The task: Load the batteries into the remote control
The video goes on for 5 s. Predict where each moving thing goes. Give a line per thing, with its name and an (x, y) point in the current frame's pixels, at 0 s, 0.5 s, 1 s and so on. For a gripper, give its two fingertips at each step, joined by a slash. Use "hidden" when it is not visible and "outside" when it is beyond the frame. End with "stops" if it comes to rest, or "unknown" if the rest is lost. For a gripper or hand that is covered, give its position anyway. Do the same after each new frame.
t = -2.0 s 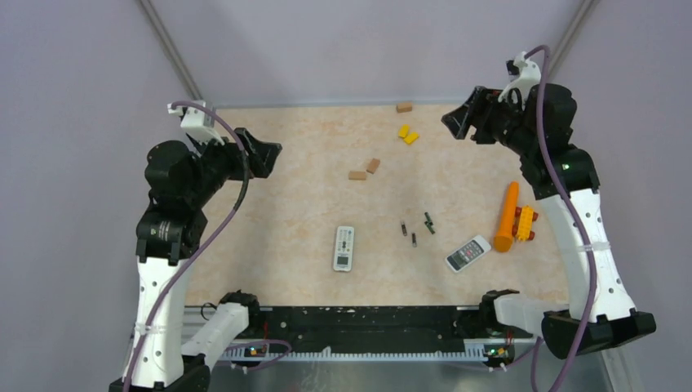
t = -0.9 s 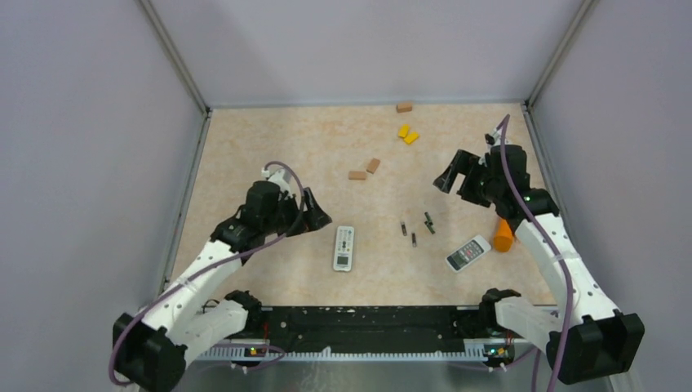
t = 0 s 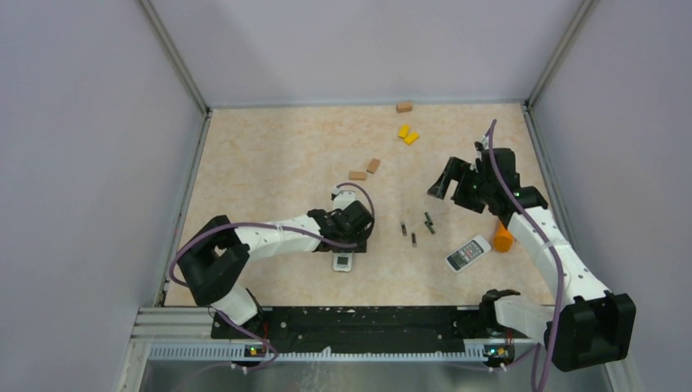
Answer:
white remote control with grey back: (344, 248) (344, 248) (370, 222) (380, 219) (382, 212) (385, 200) (381, 191) (378, 182) (375, 193) (373, 201) (370, 191)
grey battery cover: hidden hidden hidden hidden hidden hidden hidden (386, 179) (385, 190) (384, 198) (381, 189)
robot's left gripper: (334, 245)/(359, 246) (338, 245)/(354, 246) (367, 216)/(380, 223) (378, 213)/(389, 221) (362, 196)/(382, 220) (373, 190)/(381, 213) (380, 200)/(383, 207) (369, 189)/(374, 194) (372, 193)/(374, 198) (371, 205)/(371, 209) (369, 193)/(371, 207)
robot's right gripper: (430, 191)/(455, 201) (427, 199)/(451, 209) (395, 199)/(411, 209) (384, 201)/(387, 205) (390, 197)/(393, 202) (395, 192)/(398, 198) (395, 189)/(400, 203) (384, 179)/(400, 192) (382, 173)/(397, 166) (376, 199)/(380, 186) (376, 197)/(376, 193)

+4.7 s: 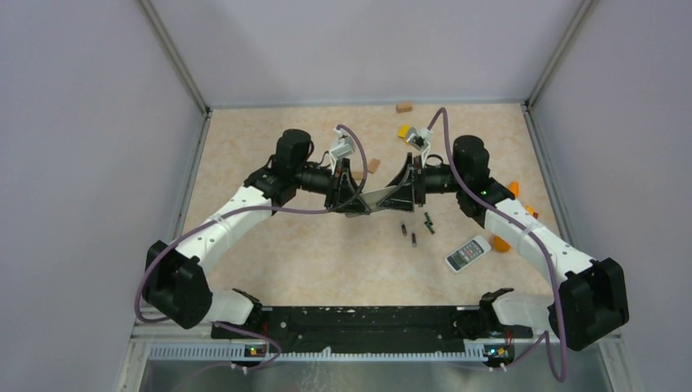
white remote control with grey back: (372, 201) (368, 182) (365, 177) (363, 174) (353, 196) (351, 220) (352, 228) stops
grey battery cover: (383, 198) (380, 181) (377, 177) (375, 173) (364, 197) (360, 222) (361, 230) stops
robot's left gripper: (370, 205)/(370, 210) (367, 179)/(368, 189) (360, 168)/(358, 173) (357, 171)/(357, 173) (347, 187)/(351, 186) (348, 220)/(353, 218) (348, 224)/(352, 222) stops
robot's right gripper: (377, 204)/(377, 196) (376, 184)/(376, 181) (376, 172)/(376, 169) (371, 169)/(376, 162) (377, 170)/(387, 172) (368, 202)/(377, 206) (362, 218)/(368, 221) (364, 223)/(372, 228) stops

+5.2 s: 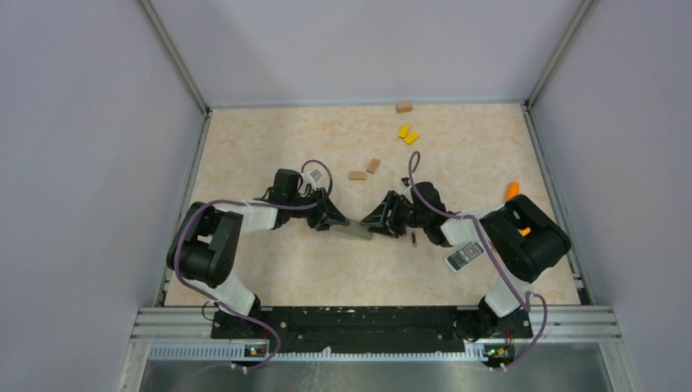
white remote control with grey back: (350, 228) (350, 228) (349, 228) (349, 228) (345, 227) (340, 223) (342, 220) (345, 217) (345, 187) (347, 169) (347, 166)
grey battery cover: (359, 231) (359, 231) (358, 230) (361, 223) (370, 211) (380, 204) (382, 201) stops
robot's left gripper: (346, 225)/(349, 222) (346, 226)/(349, 223) (345, 226)/(348, 222) (344, 225)/(348, 222) (342, 224)/(347, 222) (337, 221)/(342, 220) (342, 218)/(344, 221) (346, 209)/(347, 221) (346, 154)/(350, 165) (348, 147)/(348, 152) (348, 147)/(347, 151)
robot's right gripper: (361, 223)/(368, 229) (362, 221)/(366, 228) (364, 220)/(366, 227) (366, 218)/(368, 224) (368, 189)/(378, 193) (366, 207)/(380, 204) (353, 232)/(353, 218) (350, 238)/(349, 234) (340, 193)/(340, 189) (342, 179)/(342, 176) (342, 179)/(342, 177)

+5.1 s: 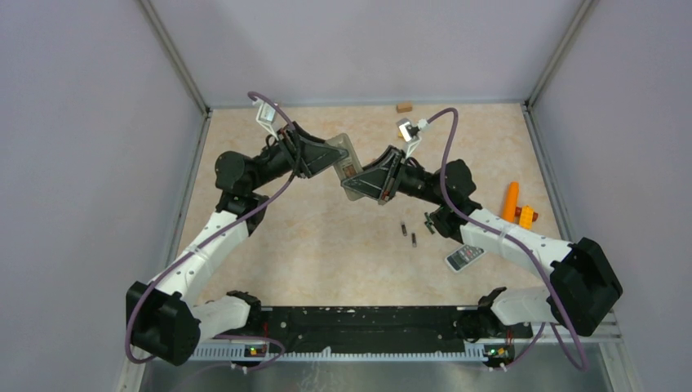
white remote control with grey back: (347, 167) (345, 170) (339, 175) (333, 180) (332, 181) (332, 181) (334, 181) (347, 183) (350, 189) stops
small black battery: (403, 228) (403, 228) (403, 228) (403, 228) (403, 228) (403, 228) (400, 222) (378, 185) (358, 184) (353, 191) (353, 194)
robot's left gripper: (346, 145)/(346, 149) (343, 149)/(344, 150) (334, 160)/(337, 162) (332, 163)/(336, 166) (332, 162)/(335, 165) (332, 163)/(335, 165) (333, 163)/(336, 165) (346, 166)/(348, 165) (348, 172)/(350, 170) stops
robot's right gripper: (342, 180)/(342, 178) (339, 189)/(342, 180) (376, 175)/(383, 174) (394, 212)/(409, 212) (396, 221)/(404, 221) (398, 223)/(405, 222) (401, 221)/(402, 221) (373, 175)/(374, 175) (356, 176)/(357, 175) (351, 182)/(352, 182) (350, 185)/(352, 184)

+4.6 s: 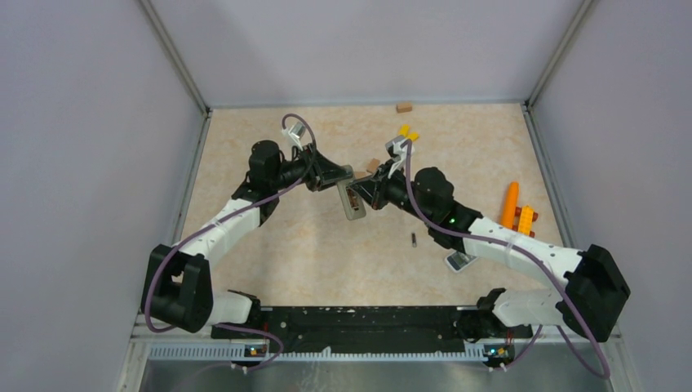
white remote control with grey back: (350, 193) (350, 193) (348, 193) (346, 189) (343, 185) (341, 182) stops
robot's left gripper: (349, 175)/(351, 172) (349, 175)/(351, 172) (347, 174)/(350, 171) (344, 172)/(346, 170) (340, 168)/(343, 166) (339, 165)/(341, 162) stops
robot's right gripper: (351, 183)/(352, 182) (350, 185)/(351, 184) (349, 189)/(353, 187) (342, 183)/(364, 176) (347, 185)/(367, 200) (348, 183)/(353, 207) (338, 180)/(340, 207) (334, 172)/(334, 200) stops

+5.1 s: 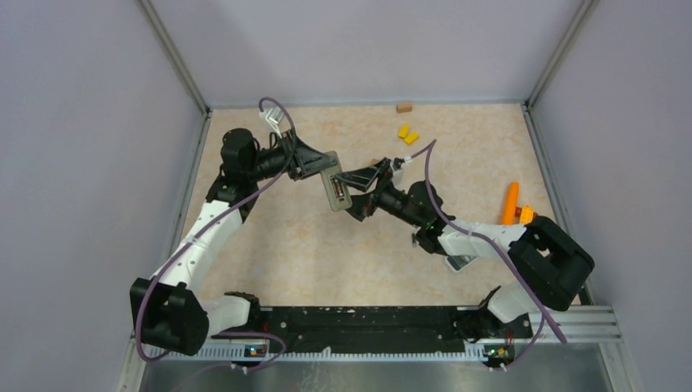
white remote control with grey back: (335, 181) (331, 189) (328, 195) (329, 197) (327, 201) (323, 199) (324, 198) stops
small black battery: (339, 188) (335, 196) (331, 202) (332, 205) (330, 209) (328, 206) (329, 205) stops
small black battery: (414, 239) (414, 239) (414, 239) (414, 239) (414, 239) (414, 239) (414, 239) (414, 239) (414, 239) (400, 227) (385, 212)
robot's left gripper: (333, 162)/(335, 160) (332, 172)/(333, 172) (332, 176)/(334, 176) (332, 178)/(333, 178) (330, 183)/(332, 183) (324, 180)/(326, 182) (324, 179)/(326, 181) (324, 178)/(326, 180) (324, 178)/(326, 180) (323, 178)/(326, 180) (324, 173)/(326, 174)
robot's right gripper: (337, 175)/(334, 196) (335, 194)/(346, 193) (329, 196)/(339, 192) (329, 199)/(342, 193) (364, 188)/(382, 182) (405, 215)/(418, 214) (407, 231)/(415, 231) (410, 236)/(416, 236) (411, 240)/(419, 240) (408, 238)/(409, 238) (378, 208)/(378, 207)

